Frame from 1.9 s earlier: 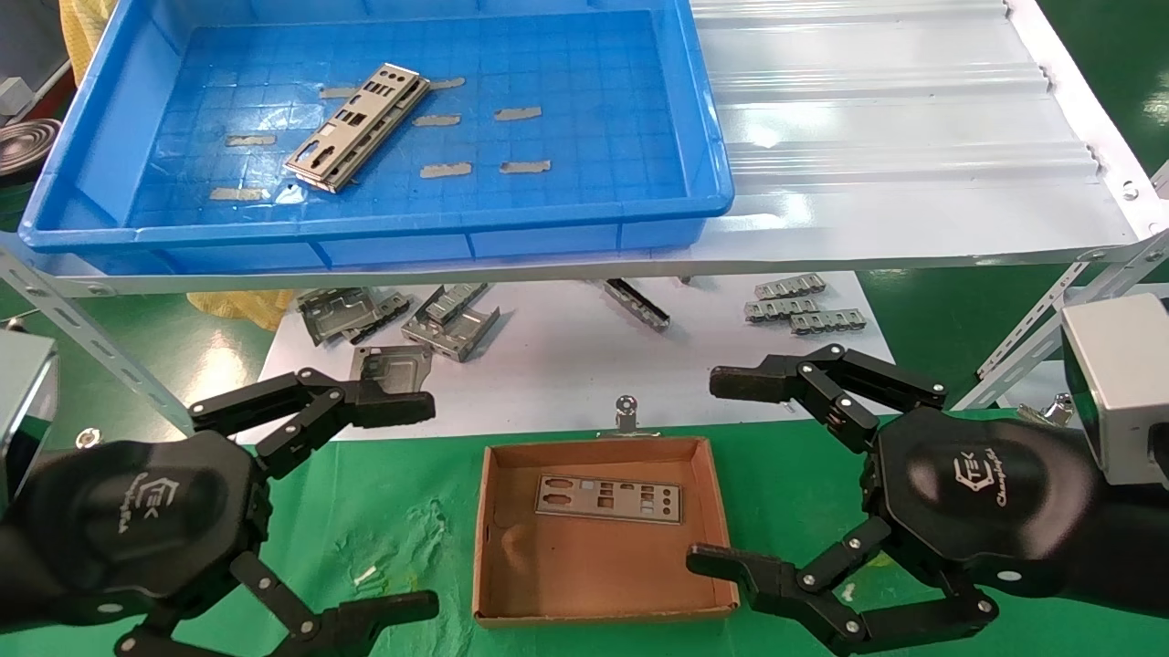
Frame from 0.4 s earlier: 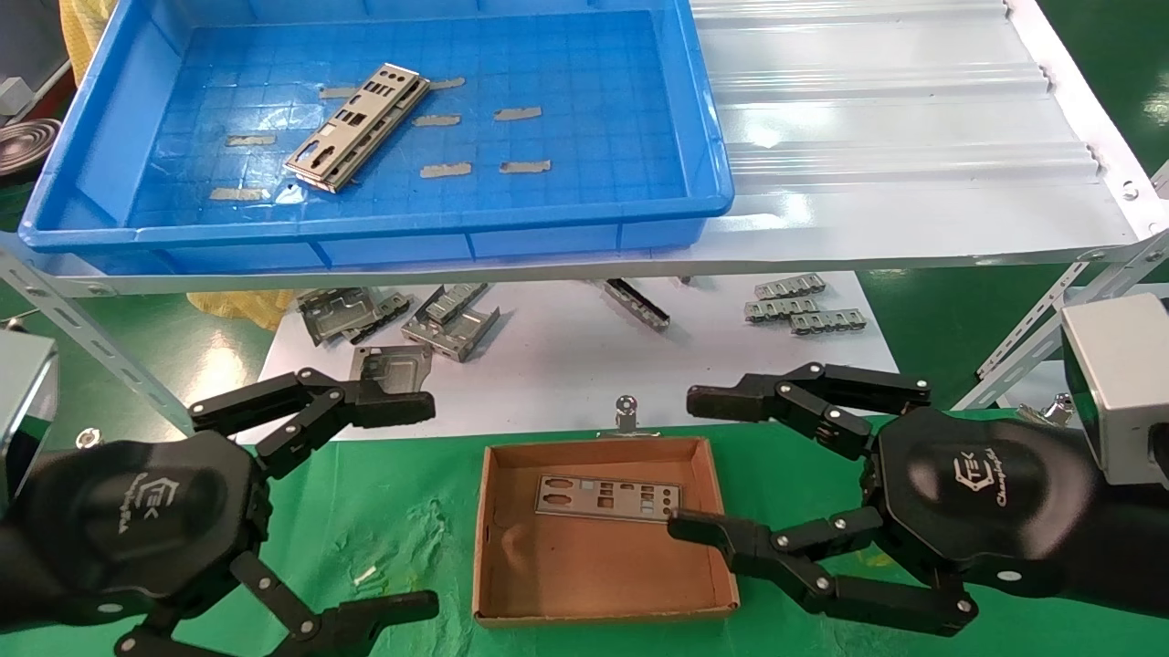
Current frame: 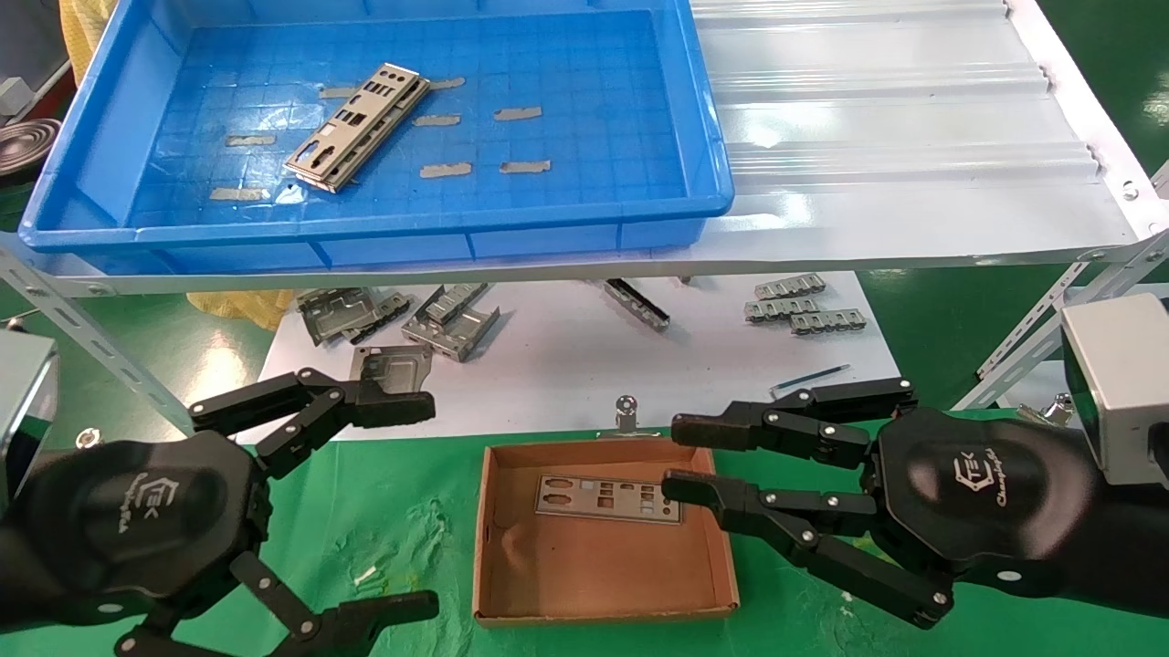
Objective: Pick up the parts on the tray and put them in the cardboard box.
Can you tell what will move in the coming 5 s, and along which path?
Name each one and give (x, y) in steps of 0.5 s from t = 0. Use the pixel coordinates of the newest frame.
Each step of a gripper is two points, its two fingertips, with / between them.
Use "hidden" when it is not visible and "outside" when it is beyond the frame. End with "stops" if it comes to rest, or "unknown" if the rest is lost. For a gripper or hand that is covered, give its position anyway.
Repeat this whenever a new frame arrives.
robot's left gripper: (410, 587)/(410, 428) (410, 586)/(410, 428) (428, 397)/(407, 278) (449, 113)/(399, 43) (430, 88)/(373, 40) (405, 103)/(345, 63) (390, 103)/(327, 69) (389, 97)/(331, 70) (398, 101)/(361, 84) (394, 96)/(381, 89) (386, 81)/(383, 80)
robot's right gripper: (735, 494)/(740, 438) (733, 471)/(734, 457) (733, 467)/(733, 461) (733, 467)/(733, 461) (733, 467)/(733, 461) (733, 467)/(733, 461) (733, 476)/(735, 452) (738, 503)/(744, 430) (753, 535)/(760, 410) (760, 545)/(767, 405) (760, 546)/(767, 405)

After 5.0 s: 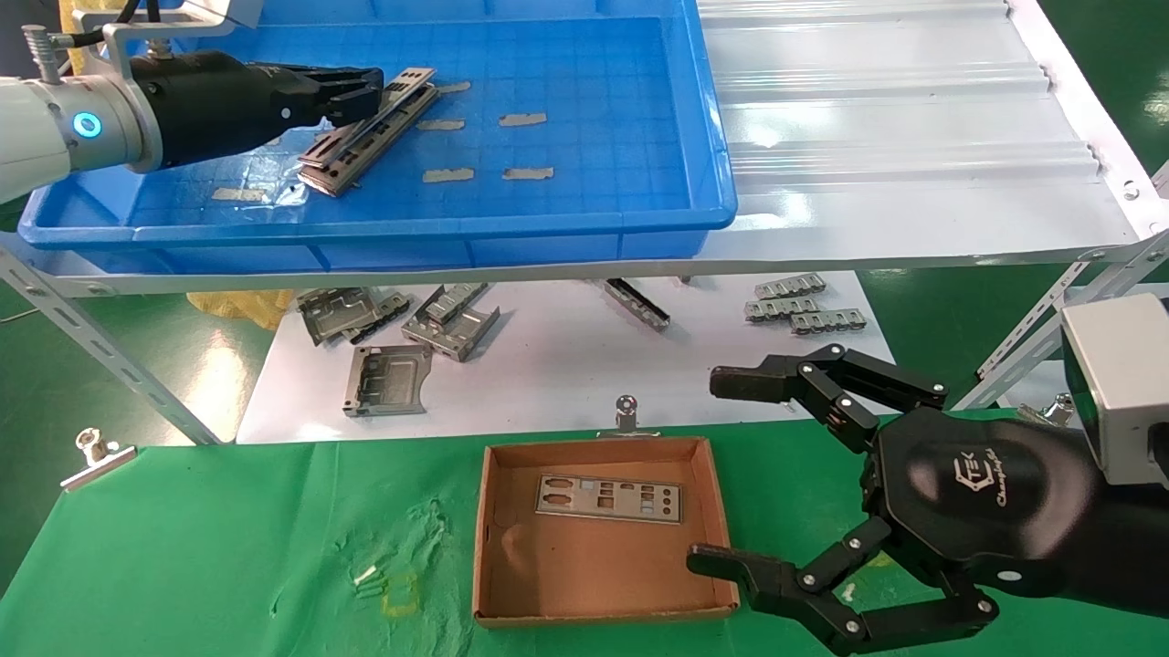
metal I/O shield plate: (367, 120) (362, 120) (362, 120) (362, 120) (361, 120) (360, 118) (367, 113) (376, 102) (378, 120) (385, 138) (373, 141)
robot's left gripper: (386, 82)/(383, 80) (383, 77)/(377, 74) (392, 80)/(366, 67) (407, 103)/(359, 74) (414, 112)/(363, 82) (411, 107)/(377, 87) (409, 93)/(386, 79) (416, 86)/(394, 72) (420, 105)/(398, 91) (420, 115)/(398, 100) (404, 101)/(392, 94)

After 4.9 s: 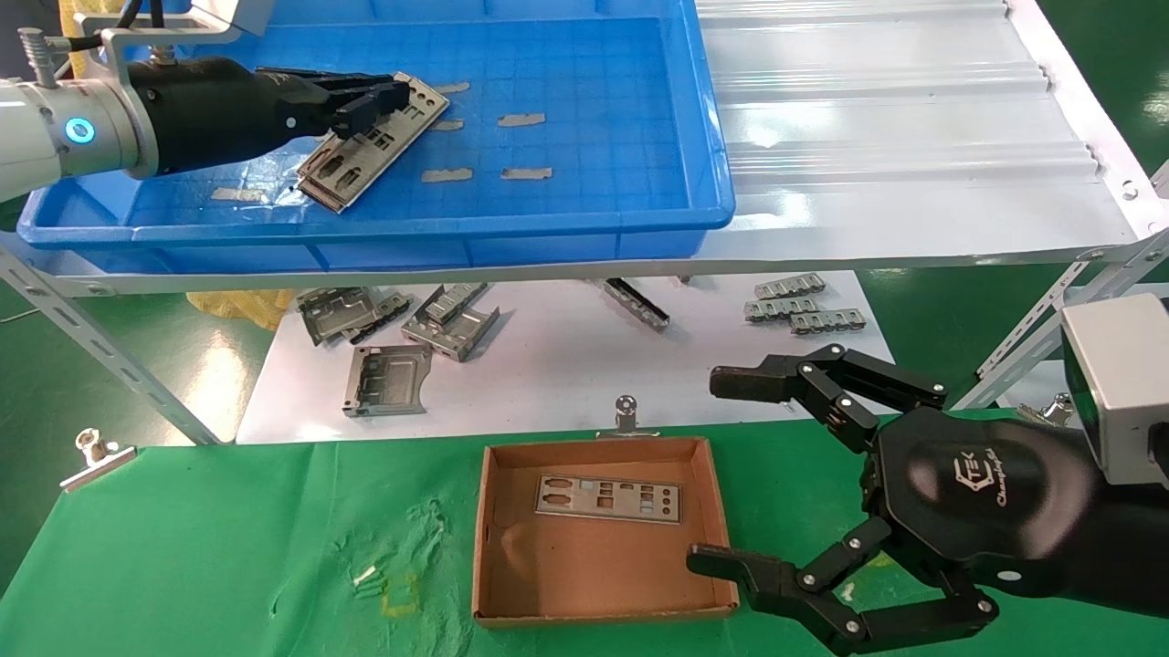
metal I/O shield plate: (374, 142) (367, 137) (356, 103) (358, 62) (389, 51) (431, 174) (487, 331) (547, 482) (577, 506) (586, 510) (588, 511)
metal I/O shield plate: (369, 141) (365, 139) (362, 143) (373, 162) (387, 179) stops
robot's left gripper: (407, 103)/(393, 95) (395, 86)/(388, 82) (385, 45)/(381, 43) outside outside (472, 94)/(470, 91) (515, 270)/(514, 266) (599, 441)/(599, 437) (637, 491)/(636, 487) (643, 487)/(641, 479) (641, 505)/(635, 469)

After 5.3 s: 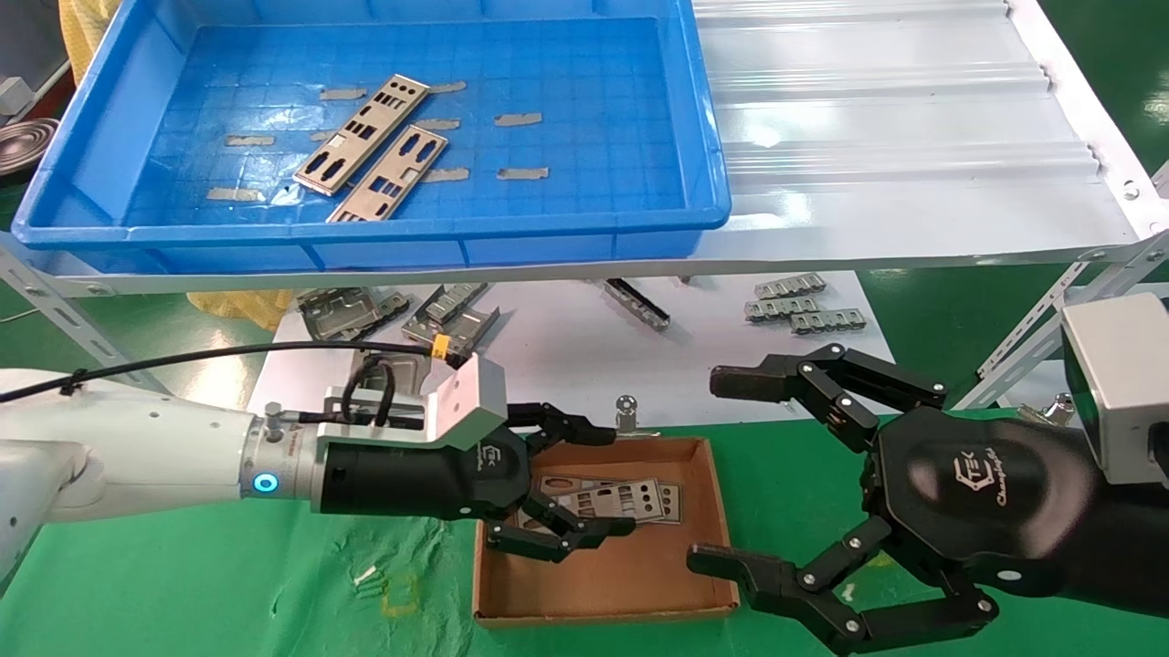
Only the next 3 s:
robot's left gripper: (626, 515)/(616, 456) (603, 506)/(587, 424) (554, 483)/(535, 391) (495, 485)/(479, 379) (435, 538)/(427, 401) (404, 603)/(406, 437) (407, 593)/(408, 431)

